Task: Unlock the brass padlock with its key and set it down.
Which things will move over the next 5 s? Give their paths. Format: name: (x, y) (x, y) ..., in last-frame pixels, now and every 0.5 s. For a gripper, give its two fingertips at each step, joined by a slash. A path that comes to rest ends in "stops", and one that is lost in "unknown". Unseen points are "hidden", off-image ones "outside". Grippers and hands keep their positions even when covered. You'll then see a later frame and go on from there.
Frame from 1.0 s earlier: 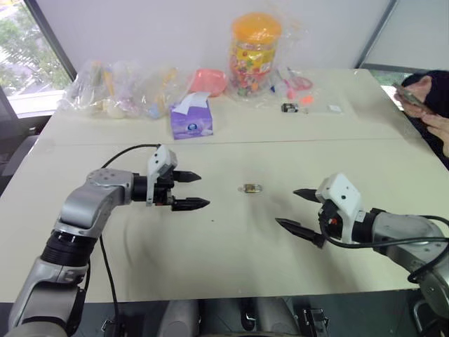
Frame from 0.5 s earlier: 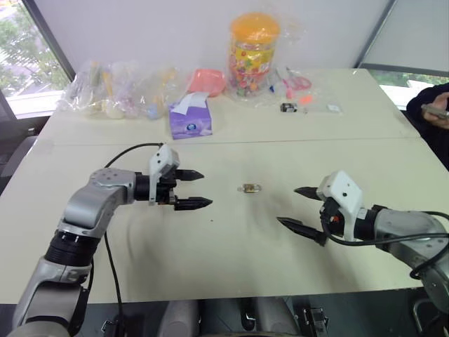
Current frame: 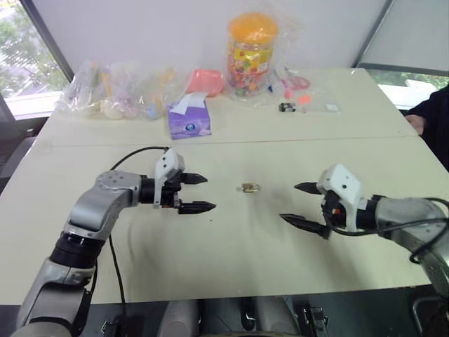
brass padlock: (252, 188) (252, 188) (248, 187) (250, 187) (246, 171) (245, 170) (244, 169) stops
small silver key: (241, 189) (241, 189) (238, 188) (240, 188) (235, 170) (234, 169) (233, 169) (233, 168) stops
left gripper: (208, 180)/(217, 206) (209, 185)/(218, 211) (206, 187)/(216, 213) (210, 176)/(221, 199) (224, 162)/(232, 177) (229, 166)/(231, 169) (232, 166)/(233, 169) stops
right gripper: (293, 187)/(279, 215) (257, 170)/(252, 196) (243, 179)/(240, 195) (245, 183)/(243, 192) (241, 163)/(238, 175) (239, 162)/(237, 174) (239, 162)/(237, 174) (239, 161)/(237, 174) (239, 160)/(238, 173) stops

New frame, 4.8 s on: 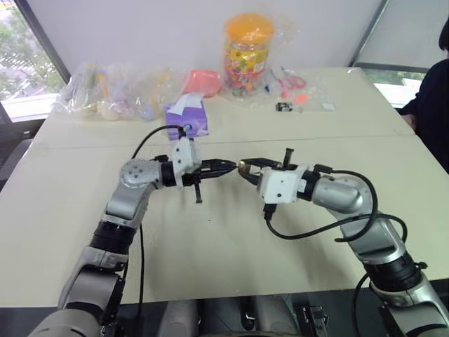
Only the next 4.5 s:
brass padlock: (248, 168) (243, 163) (243, 161) (243, 161) (237, 166) (238, 168) (239, 169) (246, 180) (248, 190) (246, 195)
small silver key: (236, 166) (229, 162) (229, 161) (230, 160) (224, 162) (224, 164) (225, 165) (234, 176) (237, 187) hidden
left gripper: (236, 164)/(236, 167) (230, 167)/(234, 171) (235, 163)/(239, 168) (241, 162)/(243, 166) (234, 166)/(237, 168) (235, 167)/(238, 170) (236, 168)/(239, 171) (245, 178)/(248, 181) (248, 189)/(250, 191) (245, 192)/(251, 197)
right gripper: (241, 160)/(239, 172) (236, 155)/(234, 168) (235, 154)/(234, 168) (236, 154)/(235, 170) (267, 149)/(253, 173) (257, 163)/(249, 176) (248, 176)/(246, 179) (265, 190)/(264, 193) (273, 193)/(272, 195) (273, 192)/(272, 194)

